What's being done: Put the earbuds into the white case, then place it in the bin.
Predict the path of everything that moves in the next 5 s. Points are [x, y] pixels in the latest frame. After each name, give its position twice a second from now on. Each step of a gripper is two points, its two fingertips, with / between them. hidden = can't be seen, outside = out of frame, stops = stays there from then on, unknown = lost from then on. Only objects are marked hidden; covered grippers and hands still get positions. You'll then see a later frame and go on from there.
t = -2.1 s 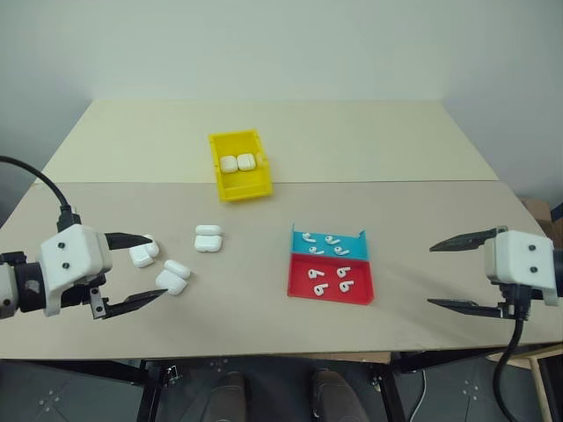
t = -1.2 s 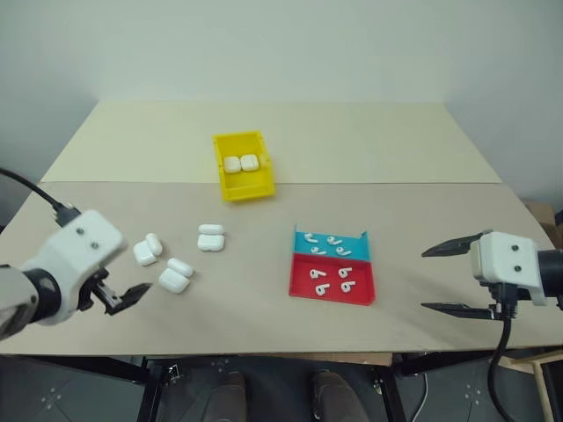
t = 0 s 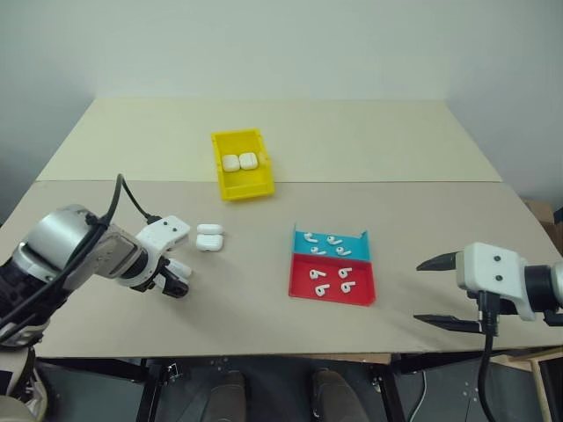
white earbud charging case: [173, 277] [191, 265] [212, 250] [234, 235] [251, 251] [257, 268] [256, 271] [253, 274] stops
left gripper: [163, 272]/[187, 289] [181, 258]/[206, 278] [204, 241]/[228, 265] [226, 224]/[251, 252] [254, 235]/[269, 270] [263, 251]/[275, 288] [262, 253]/[274, 291] [258, 257]/[270, 294] stops
right gripper: [416, 268]/[413, 316] [416, 261]/[413, 310] [416, 253]/[413, 303] [415, 244]/[413, 296] [363, 251]/[373, 300] [347, 268]/[355, 293] [343, 274]/[351, 293] [341, 277]/[349, 293] stops

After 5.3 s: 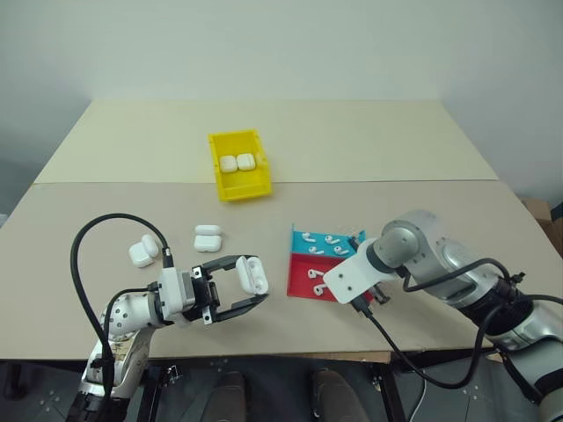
white earbud charging case: [252, 275] [254, 273] [264, 258] [281, 249] [284, 249] [286, 247] [282, 252] [264, 269] [251, 296] [257, 300] [259, 297]
white earbud: hidden hidden [359, 206] [338, 181] [306, 215] [291, 228] [286, 239] [270, 259] [255, 286] [260, 290] [262, 287]
left gripper: [257, 258]/[268, 295] [259, 255]/[271, 293] [271, 239]/[283, 282] [289, 227]/[299, 279] [289, 228]/[299, 278] [289, 227]/[301, 277] [286, 232]/[296, 280] [269, 250]/[277, 294] [256, 278]/[262, 318] [262, 282]/[267, 322] [264, 279]/[270, 317]
right gripper: [342, 282]/[347, 291] [343, 281]/[348, 290] [352, 225]/[352, 238] [331, 171]/[327, 191] [299, 205]/[297, 225] [285, 218]/[285, 237] [291, 226]/[290, 251] [311, 220]/[311, 248] [331, 222]/[334, 243] [332, 236]/[340, 252] [333, 242]/[341, 254]

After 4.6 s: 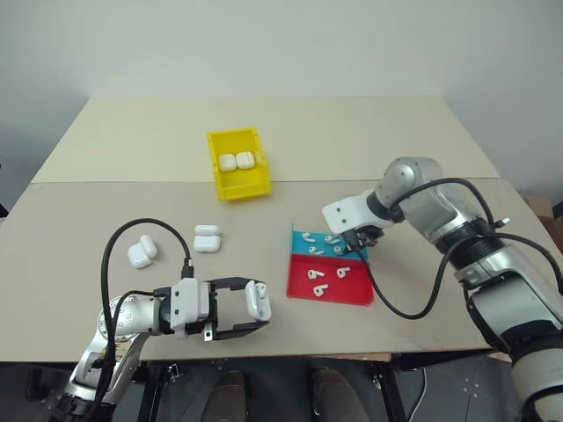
white earbud charging case: [258, 301] [259, 296] [260, 294] [260, 293] [260, 293] [260, 293] [260, 293] [260, 294] [265, 272] [299, 219] [310, 208]
white earbud: [261, 290] [262, 286] [263, 283] [263, 282] [263, 282] [263, 282] [263, 283] [263, 284] [268, 261] [304, 208] [315, 198]
white earbud: [341, 251] [341, 251] [341, 251] [341, 251] [341, 251] hidden hidden hidden [341, 230] [357, 178] [330, 193]
left gripper: [263, 282]/[268, 322] [264, 278]/[270, 317] [265, 275]/[272, 314] [265, 274]/[272, 313] [265, 274]/[272, 313] [265, 274]/[272, 312] [265, 274]/[272, 313] [265, 275]/[272, 313] [270, 253]/[276, 294] [305, 200]/[314, 245] [314, 190]/[326, 236]
right gripper: [332, 239]/[340, 254] [333, 242]/[341, 254] [333, 244]/[340, 255] [333, 244]/[340, 255] [335, 246]/[340, 255] [336, 247]/[341, 255] [337, 247]/[341, 255] [337, 247]/[341, 255] [341, 222]/[344, 234] [359, 170]/[351, 186] [333, 184]/[324, 201]

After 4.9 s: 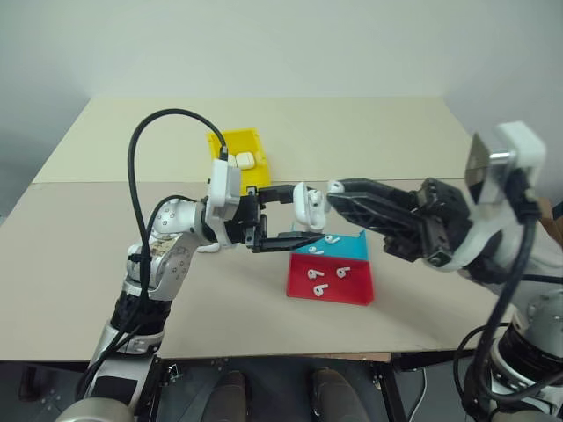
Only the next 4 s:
white earbud charging case: [310, 207] [310, 212] [310, 211] [316, 219] [321, 227] [324, 228] [289, 122] hidden [245, 173]
white earbud: [333, 190] [316, 206] [319, 214] hidden hidden hidden hidden hidden hidden
left gripper: [314, 189]/[325, 235] [314, 194]/[326, 241] [314, 193]/[326, 240] [318, 200]/[329, 245] [322, 207]/[332, 250] [324, 207]/[332, 249] [278, 112]/[304, 135] [240, 149]/[268, 158] [248, 151]/[277, 171]
right gripper: [336, 181]/[327, 198] [318, 198]/[309, 214] [321, 205]/[313, 222] [311, 211]/[306, 223] [301, 218]/[299, 225] [306, 213]/[305, 218] [342, 209]/[341, 213] [351, 221]/[350, 225] [362, 242]/[361, 246]

